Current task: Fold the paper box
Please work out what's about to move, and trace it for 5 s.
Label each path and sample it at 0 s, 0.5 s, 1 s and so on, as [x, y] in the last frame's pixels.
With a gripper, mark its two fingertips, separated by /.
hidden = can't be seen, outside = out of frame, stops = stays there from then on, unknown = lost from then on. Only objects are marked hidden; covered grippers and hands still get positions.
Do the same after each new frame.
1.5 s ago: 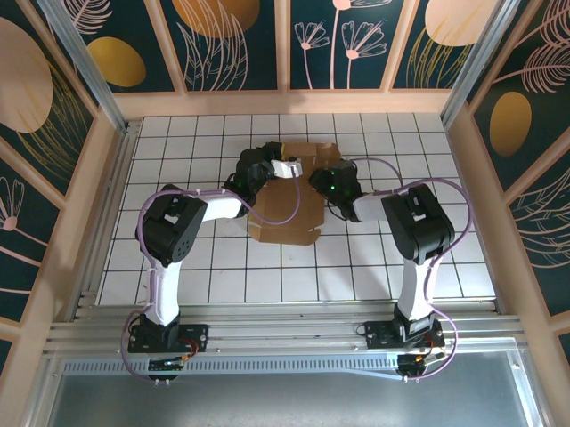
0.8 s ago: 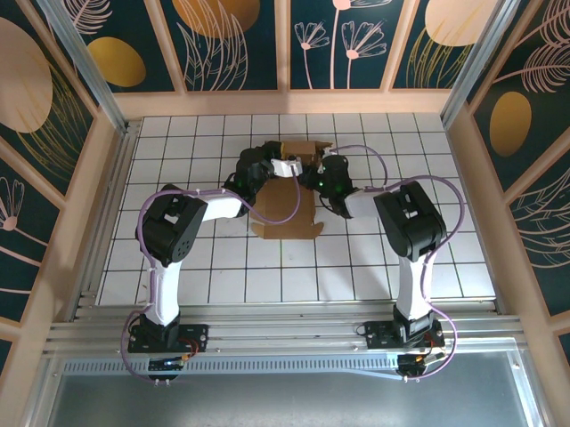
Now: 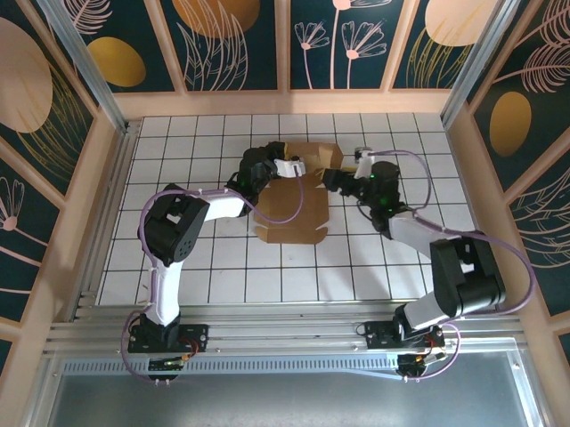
brown cardboard box: [295, 190] [295, 190] [296, 190] [296, 189] [295, 189] [295, 189] [295, 189] [291, 188] [285, 187] [280, 184] [280, 184]
robot's right gripper: [325, 167]/[343, 164] [336, 159]/[354, 155] [337, 147]/[339, 147] [328, 149]/[335, 150] [324, 177]/[337, 177] [326, 186]/[342, 183] [326, 186]/[336, 184] [328, 185]/[332, 184] [321, 183]/[321, 183] [309, 185]/[313, 184] [310, 189]/[321, 186]

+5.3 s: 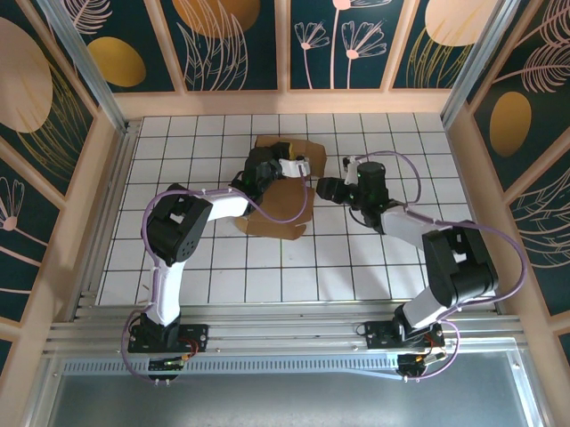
brown cardboard box: [282, 185] [282, 185] [282, 183] [283, 185] [284, 184] [285, 180] [286, 180] [286, 180] [292, 182] [294, 197] [300, 205]
robot's left gripper: [290, 144]/[291, 148] [290, 145]/[291, 148] [291, 145]/[292, 148] [291, 145]/[292, 149] [291, 145]/[294, 156] [258, 119]/[279, 139] [215, 128]/[237, 135] [238, 124]/[255, 123] [238, 142]/[256, 139] [228, 135]/[248, 142] [235, 167]/[251, 180]
robot's right gripper: [319, 179]/[332, 179] [309, 188]/[309, 188] [308, 192]/[308, 192] [325, 159]/[338, 161] [323, 155]/[333, 154] [332, 154]/[333, 154] [333, 139]/[345, 137] [329, 143]/[346, 148] [334, 143]/[334, 143] [321, 150]/[321, 150] [329, 161]/[329, 160]

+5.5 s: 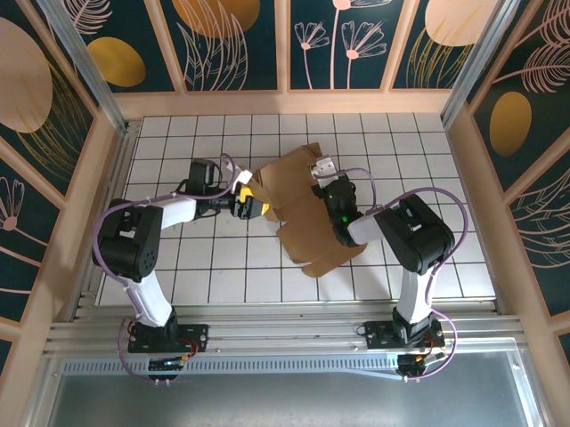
brown cardboard box: [305, 209] [304, 204] [290, 196] [303, 181] stops
robot's left gripper: [259, 195]/[269, 205] [271, 185]/[282, 189] [264, 166]/[273, 166] [263, 159]/[270, 161] [267, 154]/[273, 158] [271, 153]/[278, 158] [269, 164]/[280, 174] [260, 137]/[275, 142] [264, 127]/[283, 125] [265, 139]/[284, 136] [263, 147]/[283, 144]
robot's right gripper: [328, 160]/[329, 160] [327, 162]/[327, 162] [322, 163]/[323, 163] [303, 170]/[325, 159] [316, 142]/[335, 118] [311, 132]/[313, 124] [311, 139]/[312, 136] [303, 111]/[311, 93] [319, 115]/[339, 100] [324, 116]/[340, 112] [321, 125]/[329, 123]

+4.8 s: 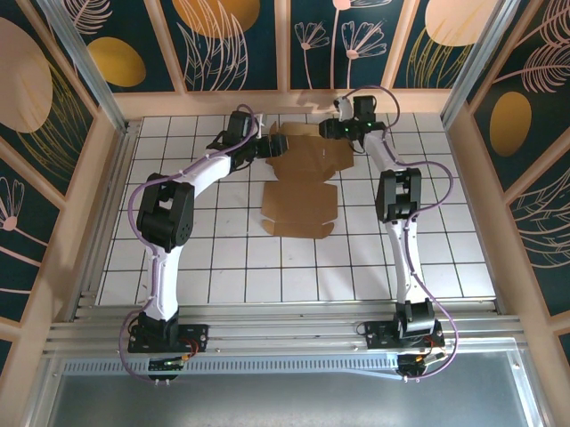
brown cardboard box: [304, 179] [297, 179] [300, 165] [305, 167] [299, 177] [287, 183] [277, 187] [277, 187] [278, 185] [278, 185] [289, 185]
robot's left gripper: [264, 145]/[283, 142] [258, 145]/[279, 143] [229, 136]/[252, 136] [244, 148]/[260, 164] [252, 133]/[264, 147] [253, 119]/[270, 137] [265, 121]/[276, 145] [272, 119]/[278, 139] [274, 133]/[277, 156] [279, 129]/[281, 139] [284, 132]/[284, 132]
robot's right gripper: [321, 124]/[332, 121] [324, 126]/[324, 126] [321, 89]/[321, 88] [324, 115]/[324, 114] [318, 151]/[319, 151] [315, 152]/[315, 151] [313, 151]/[313, 151] [314, 152]/[314, 152] [314, 150]/[314, 149] [313, 150]/[314, 150] [305, 129]/[332, 105]

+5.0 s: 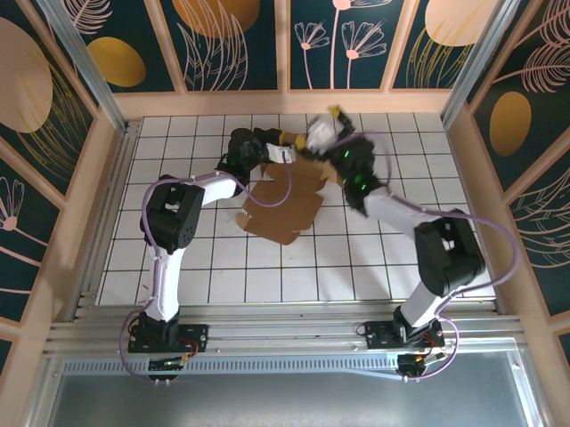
brown cardboard box: [289, 185] [293, 180] [292, 180] [292, 181] [291, 181] [291, 181] [291, 182] [289, 181] [286, 178] [284, 173] [288, 170]
robot's left gripper: [284, 132]/[284, 132] [289, 130]/[289, 130] [290, 133]/[290, 133] [289, 132]/[291, 141] [265, 134]/[277, 158] [232, 117]/[248, 136] [251, 135]/[260, 155] [274, 141]/[277, 161] [280, 146]/[285, 158] [286, 142]/[286, 144] [291, 137]/[295, 141]
robot's right gripper: [304, 131]/[331, 107] [324, 106]/[343, 99] [307, 137]/[321, 135] [304, 145]/[317, 142] [307, 143]/[319, 141] stops

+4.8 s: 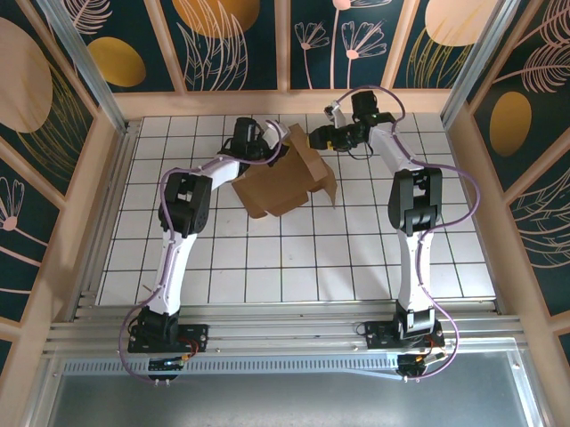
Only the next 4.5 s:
brown cardboard box: [286, 172] [290, 167] [295, 165] [296, 162] [296, 162] [296, 162] [294, 163] [283, 171] [264, 188] [261, 213]
robot's left gripper: [289, 143]/[290, 144] [295, 135]/[295, 135] [296, 134]/[296, 135] [291, 134]/[298, 143] [270, 117]/[286, 125] [232, 129]/[258, 127] [192, 159]/[222, 151] [194, 166]/[224, 158] [183, 166]/[215, 156] [196, 160]/[226, 152]
robot's right gripper: [308, 142]/[320, 141] [308, 141]/[321, 140] [310, 141]/[323, 140] [312, 141]/[325, 141] [314, 134]/[336, 134] [301, 127]/[331, 115] [317, 133]/[330, 122] [318, 134]/[318, 134] [273, 143]/[273, 142] [266, 167]/[265, 160]

